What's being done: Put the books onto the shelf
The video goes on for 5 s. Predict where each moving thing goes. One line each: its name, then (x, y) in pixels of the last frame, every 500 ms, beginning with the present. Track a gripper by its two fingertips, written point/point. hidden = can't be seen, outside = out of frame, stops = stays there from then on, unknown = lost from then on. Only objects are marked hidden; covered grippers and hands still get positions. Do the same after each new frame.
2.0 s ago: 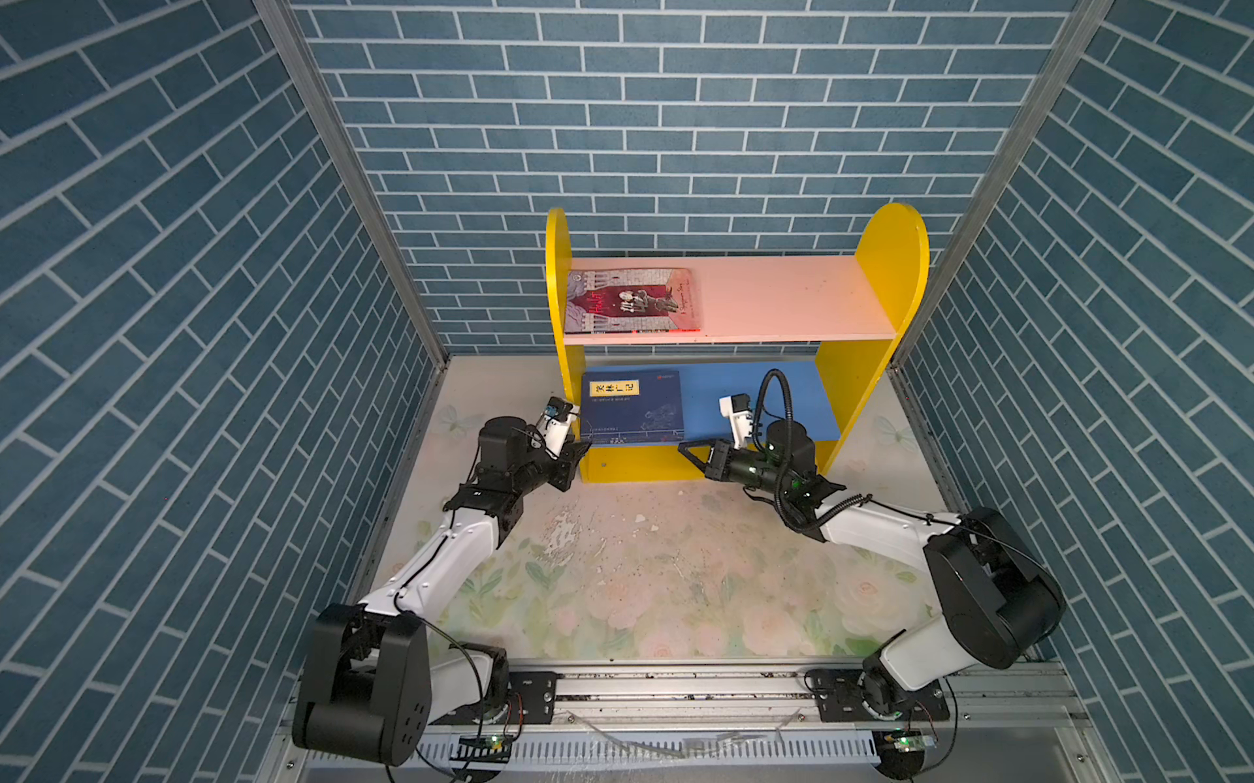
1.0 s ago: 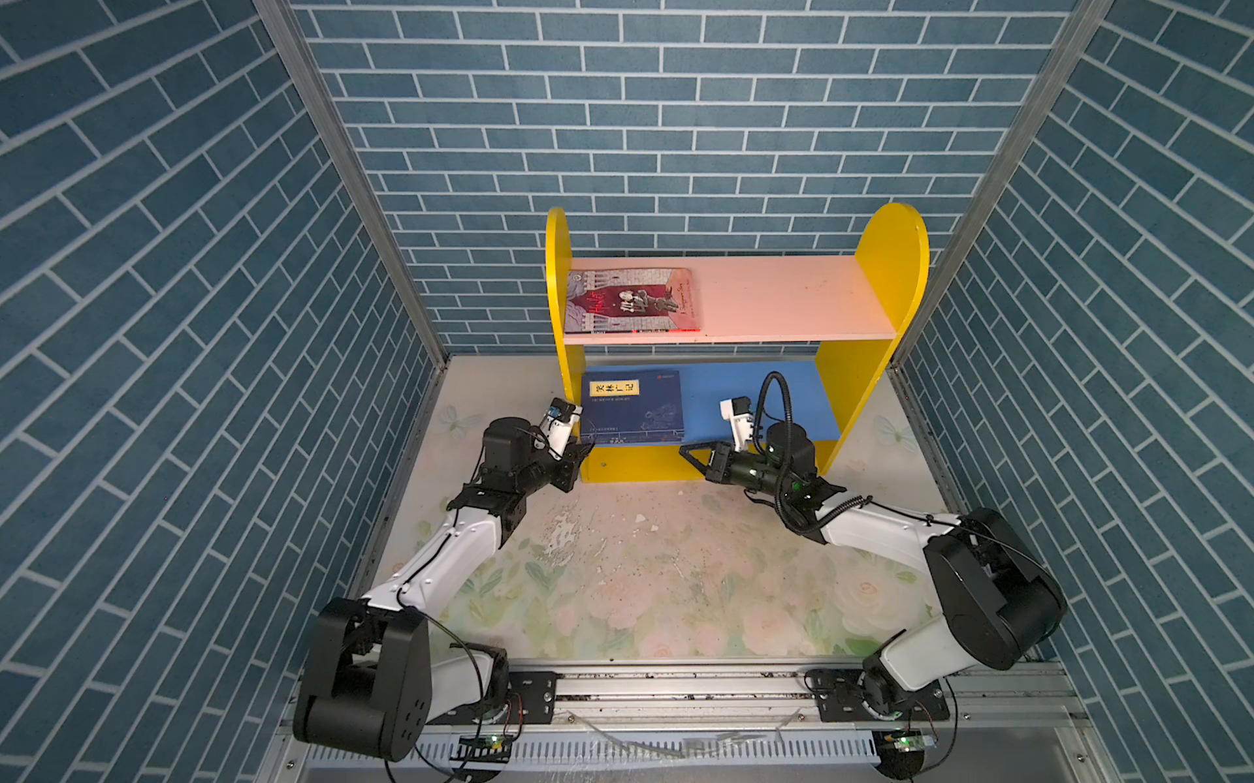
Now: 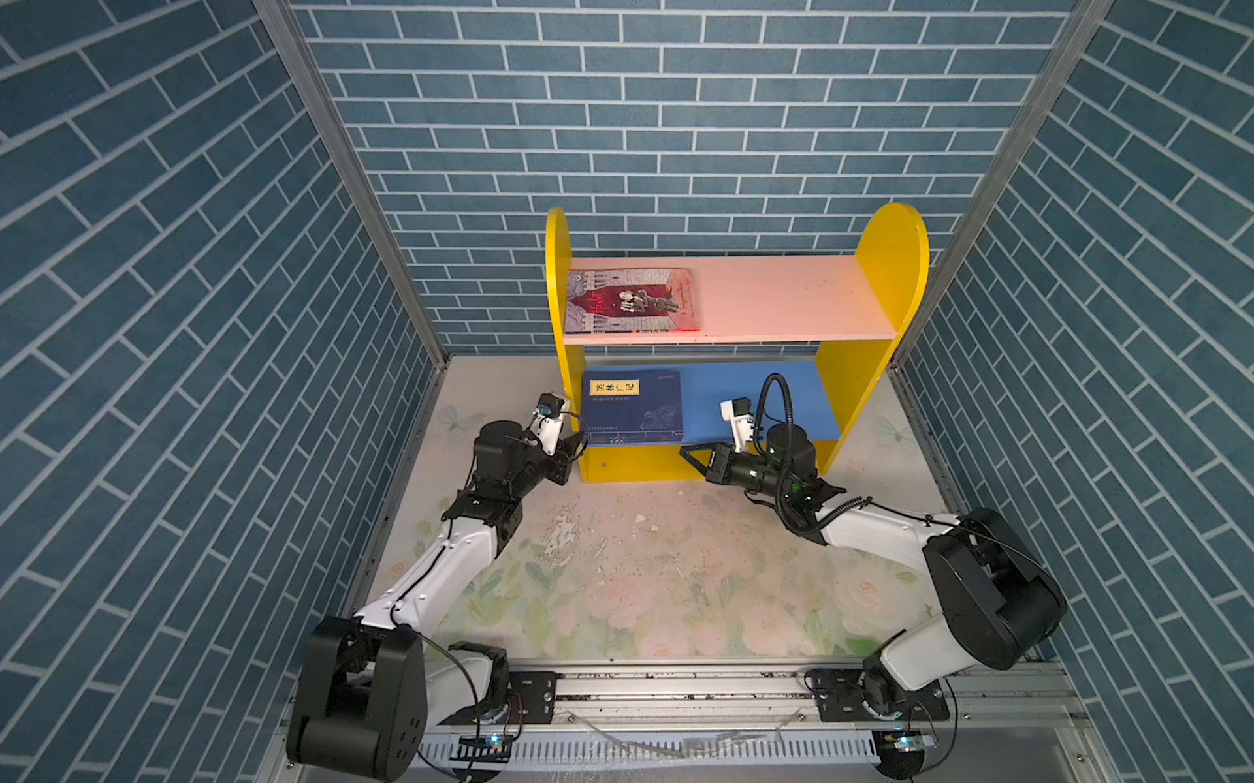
robot's left gripper: (563, 426)/(581, 435) (564, 428)/(582, 437) (564, 428)/(582, 438) (565, 429)/(582, 438) (565, 429)/(582, 438) (556, 433)/(578, 446) (501, 446)/(550, 459) (476, 470)/(520, 467) (485, 469)/(526, 469) (485, 459)/(526, 462) (497, 465)/(543, 469)
robot's right gripper: (681, 450)/(681, 451) (681, 452)/(681, 452) (678, 445)/(679, 445) (679, 439)/(679, 439) (677, 440)/(677, 440) (696, 463)/(701, 463) (759, 467)/(799, 464) (839, 463)/(891, 478) (875, 483)/(925, 507) (867, 477)/(916, 497) (858, 473)/(905, 488)

